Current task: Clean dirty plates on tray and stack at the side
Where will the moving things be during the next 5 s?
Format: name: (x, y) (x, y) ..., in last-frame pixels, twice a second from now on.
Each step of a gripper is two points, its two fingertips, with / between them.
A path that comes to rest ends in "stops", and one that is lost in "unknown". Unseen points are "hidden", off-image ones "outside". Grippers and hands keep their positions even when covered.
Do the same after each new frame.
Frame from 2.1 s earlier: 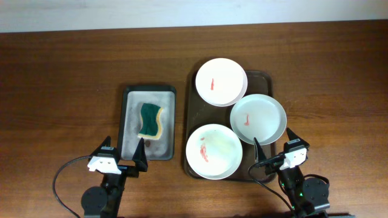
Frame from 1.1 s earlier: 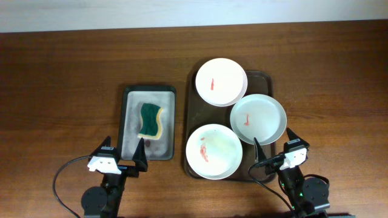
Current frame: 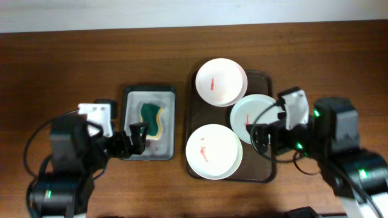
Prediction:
green and yellow sponge: (151, 121) (152, 122) (155, 124) (153, 123) (155, 119) (176, 129) (193, 130) (210, 131) (217, 133) (189, 134) (156, 127)
cream white plate: (214, 151) (214, 151) (214, 151) (214, 151) (214, 150) (215, 145) (216, 142) (217, 140) (217, 139) (214, 145) (216, 143)
pale blue plate: (258, 119) (258, 119) (258, 119) (258, 119) (259, 119) (262, 116) (264, 115) (265, 113) stops
robot's left gripper: (116, 123)/(148, 125) (148, 125)/(162, 124) (143, 116)/(160, 114) (151, 119)/(151, 119) (150, 113)/(150, 113) (182, 121)/(182, 121) (221, 138)/(221, 138) (193, 131)/(193, 131) (229, 128)/(229, 128) (192, 128)/(192, 128) (143, 124)/(143, 124)
robot's right gripper: (247, 129)/(276, 118) (230, 135)/(252, 127) (230, 138)/(252, 130) (236, 141)/(260, 134) (244, 153)/(252, 153) (243, 146)/(243, 146) (244, 145)/(244, 145) (241, 146)/(241, 146) (244, 144)/(244, 144) (242, 145)/(242, 145) (241, 146)/(241, 146)

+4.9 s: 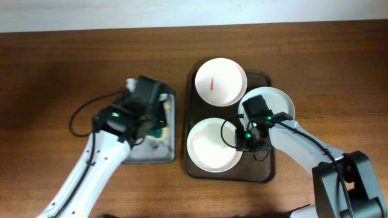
green and yellow sponge: (158, 123) (152, 138) stops
cream white plate: (215, 145) (219, 137) (238, 119) (231, 116) (232, 115) (225, 114) (252, 111) (316, 105) (331, 110) (327, 114) (327, 114)
pale blue plate: (267, 112) (267, 112) (267, 112) (267, 112) (267, 112) (267, 112) (267, 112) (267, 112) (267, 112) (267, 110) (238, 131)
robot's left gripper: (153, 115)/(153, 115) (134, 123)/(162, 118) stops
robot's right gripper: (242, 146)/(242, 146) (247, 136)/(247, 136) (264, 121)/(264, 121) (255, 120)/(255, 120) (258, 118)/(258, 118) (253, 116)/(253, 116) (248, 117)/(248, 117) (348, 113)/(348, 113) (331, 106)/(342, 119) (295, 113)/(295, 113) (265, 132)/(265, 132)

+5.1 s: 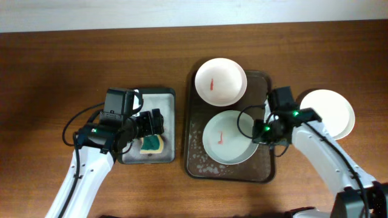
green and yellow sponge: (152, 138) (152, 138) (153, 139) (145, 131) (170, 131) (223, 136) (204, 135) (227, 137) (206, 131) (169, 126) (143, 131)
pale blue plate: (231, 137) (227, 142) (227, 142) (227, 142) (226, 142) (224, 140) (219, 140) (222, 138) (221, 140) (231, 135) (240, 126)
small soapy water tray: (147, 125) (147, 125) (147, 125) (140, 119) stops
robot's left gripper: (133, 123)/(162, 118) (138, 125)/(158, 122) (151, 139)/(154, 138) (143, 128)/(143, 128) (163, 118)/(163, 118) (224, 135)/(224, 135) (193, 137)/(194, 137) (236, 136)/(236, 136) (195, 132)/(195, 132) (159, 112)/(159, 112) (132, 124)/(147, 121)
robot's right gripper: (258, 137)/(258, 137) (248, 139)/(257, 138) (247, 141)/(256, 139) (247, 141)/(257, 140) (251, 141)/(256, 140) (249, 140)/(249, 140) (244, 142)/(244, 142) (249, 141)/(249, 141) (245, 140)/(245, 140) (258, 130)/(258, 130) (273, 125)/(273, 125)

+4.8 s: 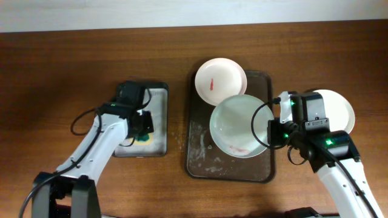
pale blue plate: (242, 126) (238, 125) (234, 124) (233, 123) (236, 120) (238, 117) (290, 115) (327, 113) stops
pale pink plate: (221, 82) (221, 82) (221, 82) (221, 82) (221, 82) (221, 82) (221, 82) (222, 85) (226, 102) (230, 119) (233, 132)
robot's left gripper: (141, 126)/(142, 126) (121, 115)/(151, 111) stops
robot's right gripper: (273, 125)/(273, 125) (258, 123)/(258, 123) (254, 125)/(254, 125) (255, 125)/(255, 125) (253, 125)/(253, 125) (260, 115)/(260, 115) (330, 109)/(330, 109) (331, 105)/(339, 116) (241, 87)/(252, 86) (261, 119)/(261, 119) (255, 122)/(268, 123)

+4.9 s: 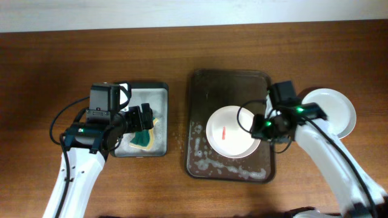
green and yellow sponge: (144, 133) (145, 132) (145, 131) (146, 130) (146, 129) (149, 134) (175, 112) (203, 124) (217, 129) (222, 134) (203, 138)
pale pink plate: (233, 132) (231, 132) (229, 132) (227, 133) (227, 133) (227, 133) (226, 133) stops
small soapy water tray: (140, 119) (140, 119) (140, 119) (140, 121) (139, 122) (140, 124) (140, 128) stops
robot's left gripper: (121, 116)/(151, 112) (121, 116)/(151, 112) (128, 130)/(153, 127) (140, 138)/(146, 136) (144, 122)/(144, 122) (141, 132)/(150, 131) (165, 105)/(165, 105) (227, 127)/(227, 127) (196, 129)/(196, 129) (236, 133)/(236, 133) (192, 130)/(192, 130)
robot's right gripper: (251, 132)/(263, 135) (255, 133)/(264, 133) (253, 135)/(254, 135) (253, 135)/(253, 135) (253, 135)/(253, 135) (253, 135)/(253, 136) (251, 135)/(252, 135) (252, 134)/(252, 134) (245, 135)/(245, 135) (253, 134)/(253, 134) (243, 134)/(243, 134)

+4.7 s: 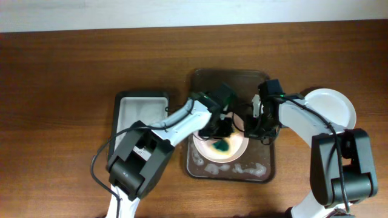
green and yellow sponge: (224, 139) (189, 138) (155, 138) (134, 137) stops
pale pink plate: (221, 136) (228, 136) (235, 135) (234, 128) (235, 119) (236, 117) (238, 117) (236, 117) (264, 105) (329, 114) hidden
robot's left gripper: (223, 139)/(223, 139) (192, 121)/(192, 121) (138, 126)/(145, 125) (120, 121)/(148, 115) stops
robot's right gripper: (248, 135)/(248, 135) (246, 135)/(246, 135) (264, 131)/(264, 131) (255, 126)/(255, 126) (254, 118)/(254, 118) (255, 118)/(255, 118) (254, 118)/(255, 118) (251, 115)/(251, 115) (293, 108)/(293, 108) (352, 125)/(357, 133) (264, 118)/(278, 118)

